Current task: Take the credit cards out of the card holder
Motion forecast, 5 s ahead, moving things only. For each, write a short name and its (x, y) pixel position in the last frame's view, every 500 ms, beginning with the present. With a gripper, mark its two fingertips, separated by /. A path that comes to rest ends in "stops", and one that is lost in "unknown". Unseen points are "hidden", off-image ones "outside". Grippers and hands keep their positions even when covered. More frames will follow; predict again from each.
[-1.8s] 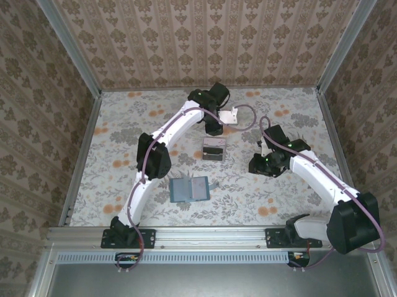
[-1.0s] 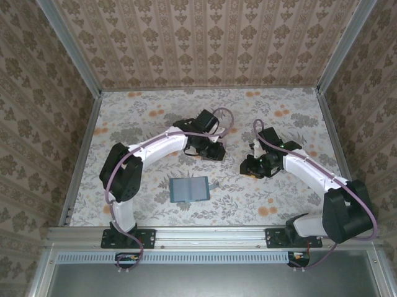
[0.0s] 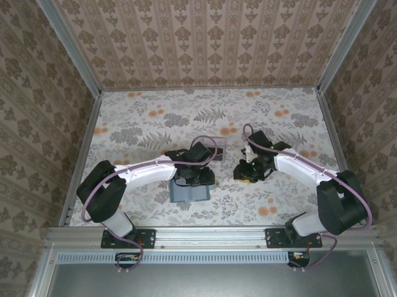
robot's left gripper: (205, 183)/(211, 182) (205, 185)/(211, 183) (199, 188)/(206, 187) (197, 188)/(204, 188) (192, 188)/(201, 190) (189, 190)/(197, 192) (182, 191)/(189, 192) (172, 187)/(180, 187) (164, 191)/(172, 191) (169, 186)/(177, 185) (189, 188)/(190, 187)
robot's right gripper: (235, 179)/(240, 180) (233, 178)/(238, 180) (233, 178)/(238, 179) (233, 178)/(238, 179) (233, 178)/(238, 179) (229, 180)/(234, 180) (215, 183)/(220, 184) (202, 187)/(206, 188) (194, 189)/(199, 189) (191, 190)/(197, 191) (190, 190)/(195, 191)

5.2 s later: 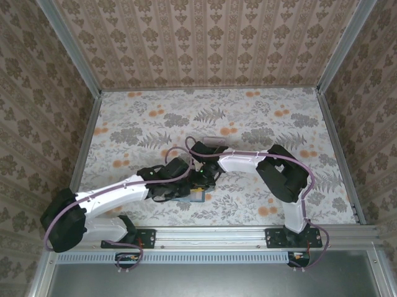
blue card holder: (185, 189) (185, 189) (185, 189) (185, 189) (187, 189) (190, 187) (194, 186) (198, 185) (197, 185) stops
pink credit card: (195, 189) (195, 189) (195, 189) (195, 189) (197, 189) (200, 189) (202, 189) (207, 187) (206, 186) stops
robot's left gripper: (187, 191)/(187, 191) (179, 196)/(182, 195) (181, 194)/(185, 192) (183, 196)/(183, 195) (181, 196)/(181, 196) (179, 196)/(182, 195) (170, 189)/(175, 186) (171, 188)/(176, 185) (171, 187)/(176, 185) (172, 188)/(177, 186) (179, 185)/(183, 184)
robot's right gripper: (190, 190)/(194, 191) (188, 190)/(192, 190) (188, 190)/(192, 190) (188, 190)/(192, 190) (189, 188)/(197, 189) (189, 188)/(190, 188) (199, 187)/(200, 187) (201, 180)/(203, 180) (193, 178)/(196, 179) (183, 179)/(191, 180) (179, 178)/(190, 181)

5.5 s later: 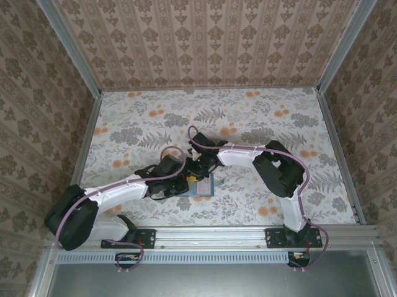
robot's left gripper: (187, 188)/(187, 188) (184, 191)/(185, 191) (194, 178)/(194, 178) (200, 180)/(200, 180) (199, 181)/(199, 181) (197, 184)/(197, 184) (195, 185)/(195, 185) (193, 181)/(196, 180) (195, 180)/(198, 178) (196, 182)/(199, 181) (196, 176)/(199, 174)
robot's right gripper: (181, 178)/(187, 180) (187, 169)/(195, 171) (203, 181)/(210, 182) (206, 183)/(210, 184) (204, 183)/(209, 185) (203, 183)/(210, 184) (204, 183)/(213, 184) (208, 182)/(217, 183) (204, 180)/(211, 181) stops

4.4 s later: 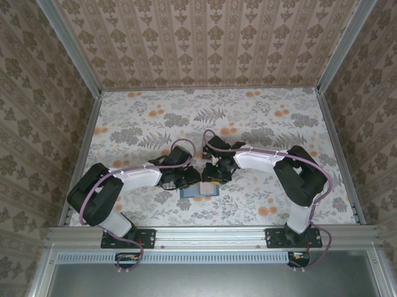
robot's left gripper: (196, 182)/(200, 181) (195, 177)/(198, 176) (203, 176)/(206, 175) (199, 181)/(201, 180) (197, 182)/(201, 181) (199, 183)/(201, 181) (199, 182)/(199, 182) (191, 183)/(191, 183) (191, 179)/(191, 179) (198, 182)/(199, 182) (196, 182)/(196, 181)

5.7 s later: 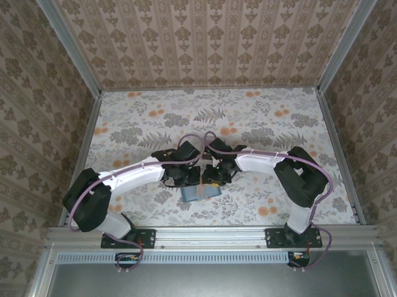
pink credit card: (200, 187) (202, 188) (203, 188) (203, 188) (202, 189) (202, 189) (202, 189) (203, 187) (200, 179) (200, 163) (204, 146)
robot's left gripper: (196, 182)/(196, 182) (200, 182)/(202, 181) (192, 187)/(197, 186) (196, 187)/(200, 185) (195, 188)/(201, 186) (193, 187)/(199, 185) (197, 187)/(200, 185) (200, 183)/(200, 183) (198, 175)/(198, 175) (201, 160)/(201, 160) (206, 144)/(206, 144)
robot's right gripper: (205, 184)/(211, 185) (207, 185)/(210, 185) (207, 185)/(210, 185) (207, 185)/(210, 186) (207, 185)/(210, 186) (207, 185)/(210, 186) (207, 185)/(210, 186) (207, 185)/(210, 186) (212, 178)/(215, 178) (224, 174)/(227, 174) (233, 173)/(236, 173)

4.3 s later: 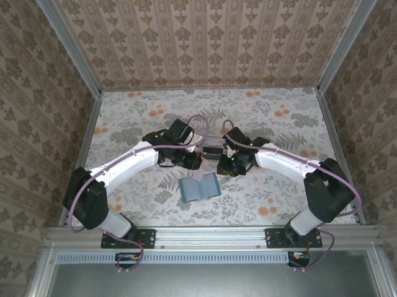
pink credit card: (198, 171) (203, 152) (207, 135) (211, 137) (213, 139) (214, 141) (215, 142) (215, 142) hidden (215, 142) (215, 142)
robot's left gripper: (199, 166)/(199, 166) (203, 150)/(203, 150) (211, 136)/(211, 136) (214, 137)/(214, 137) (216, 137)/(216, 137) (216, 138)/(216, 141) (219, 131)/(220, 138) (196, 144)/(200, 148) (178, 177)/(180, 178) (181, 186)/(182, 187) (182, 187)/(183, 188)
robot's right gripper: (219, 173)/(222, 174) (230, 173)/(233, 174) (236, 173)/(239, 174) (242, 173)/(245, 174) (244, 175)/(247, 176) (244, 176)/(247, 177) (238, 175)/(243, 176) (223, 181)/(227, 181) (208, 184)/(214, 184) (204, 185)/(212, 186) (199, 187)/(207, 187)

